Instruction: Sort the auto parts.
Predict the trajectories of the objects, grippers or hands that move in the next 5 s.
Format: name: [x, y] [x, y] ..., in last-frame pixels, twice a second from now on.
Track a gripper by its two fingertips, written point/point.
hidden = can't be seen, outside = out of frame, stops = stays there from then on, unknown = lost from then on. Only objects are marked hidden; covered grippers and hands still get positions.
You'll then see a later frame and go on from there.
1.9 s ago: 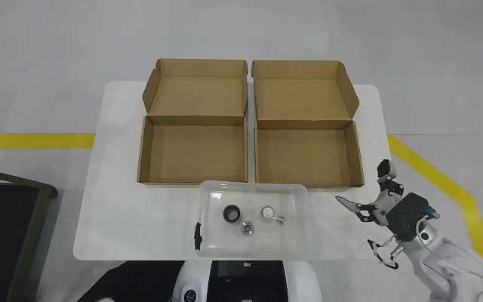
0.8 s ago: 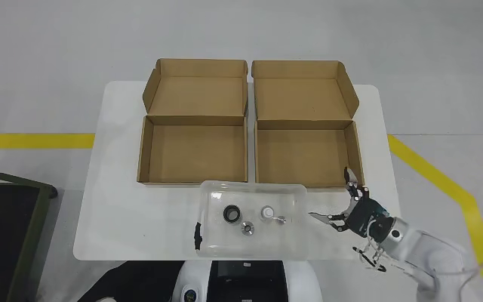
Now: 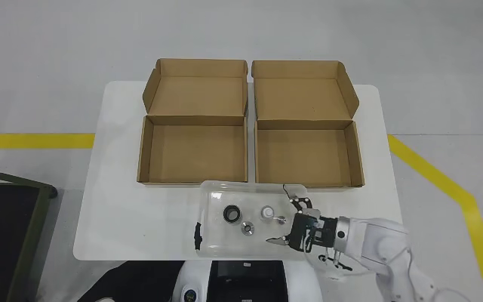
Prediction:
white spray bottle: [267, 214] [267, 214] [267, 214] [267, 214] [268, 213] [267, 211] [265, 197] [285, 179] [289, 168] [288, 159] [287, 150]
robot's right gripper: [267, 243]/[280, 188] [265, 240]/[274, 195] [263, 226]/[268, 202] [261, 222]/[265, 204] [261, 221]/[265, 203] [256, 221]/[261, 201] [256, 208]/[262, 185] [275, 190]/[282, 162] [316, 168]/[325, 133] [338, 157]/[349, 119] [286, 162]/[298, 131]

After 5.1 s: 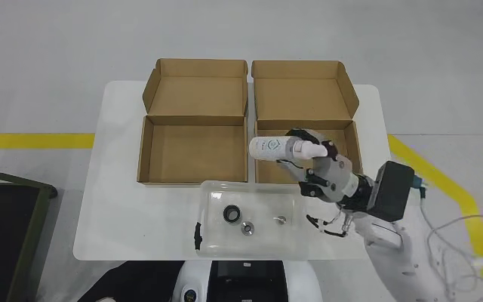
white spray bottle: [287, 149] [284, 148] [280, 147] [277, 146] [277, 151] [276, 156] stops
robot's right gripper: [279, 162]/[291, 133] [272, 160]/[284, 141] [274, 158]/[285, 143] [267, 153]/[277, 140] [263, 154]/[272, 141] [262, 164]/[283, 137] [265, 175]/[292, 132] [267, 211]/[285, 155] [275, 236]/[283, 181] [281, 243]/[285, 193] [282, 233]/[282, 201]

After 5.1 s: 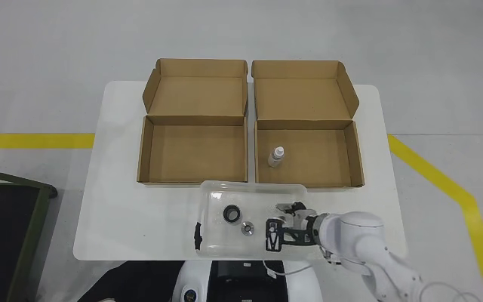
small yellowish bottle with metal cap: [281, 220] [281, 220] [278, 221] [263, 219] [248, 205] [258, 183] [268, 161] [278, 144] [280, 145] [271, 155] [291, 155]
robot's right gripper: [281, 230]/[281, 203] [279, 229]/[278, 208] [274, 226]/[274, 217] [261, 224]/[260, 214] [243, 210]/[245, 199] [242, 193]/[246, 180] [251, 168]/[258, 153] [276, 151]/[285, 134] [276, 151]/[286, 135] [262, 160]/[269, 148] [297, 153]/[304, 145]

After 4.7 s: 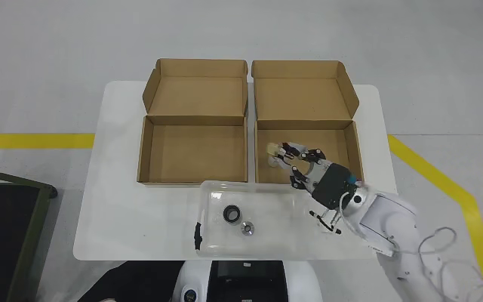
small yellowish bottle with metal cap: [279, 153] [299, 157] [307, 160] [301, 161] [296, 162] stops
robot's right gripper: [274, 155]/[281, 145] [302, 158]/[308, 150] [299, 159]/[304, 153] [293, 163]/[298, 157] [287, 170]/[298, 151] [288, 170]/[305, 140] [271, 212]/[284, 165] [254, 238]/[258, 195] [256, 240]/[257, 205] [249, 241]/[249, 212] [244, 239]/[245, 216]

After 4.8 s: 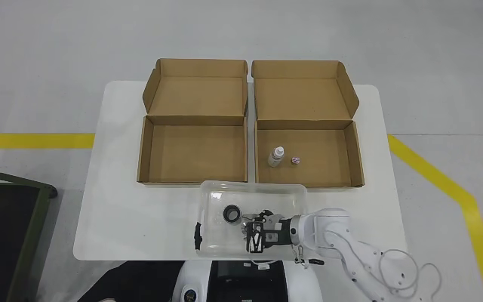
silver metal bushing: [248, 228] [247, 227] [247, 225] [247, 218] [244, 199] [255, 173] [282, 150] [285, 143] [243, 165] [222, 168] [206, 161]
robot's right gripper: [245, 240]/[246, 215] [244, 235]/[244, 220] [244, 235]/[244, 218] [243, 228]/[245, 209] [236, 209]/[240, 187] [244, 188]/[251, 162] [274, 163]/[285, 133] [276, 157]/[289, 126] [234, 176]/[241, 151] [210, 182]/[214, 163] [200, 169]/[204, 152]

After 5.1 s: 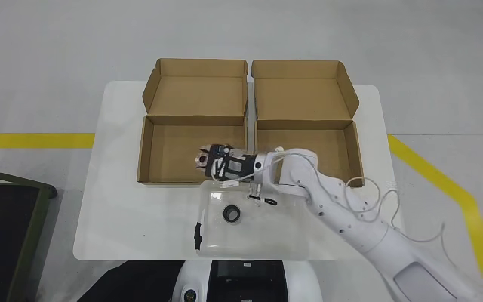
robot's right gripper: [198, 168]/[202, 151] [192, 171]/[195, 156] [191, 169]/[194, 155] [196, 167]/[199, 154] [192, 168]/[198, 141] [193, 186]/[197, 155] [213, 224]/[214, 182] [228, 231]/[228, 194] [230, 232]/[231, 196] [227, 227]/[227, 206] [221, 228]/[222, 204]

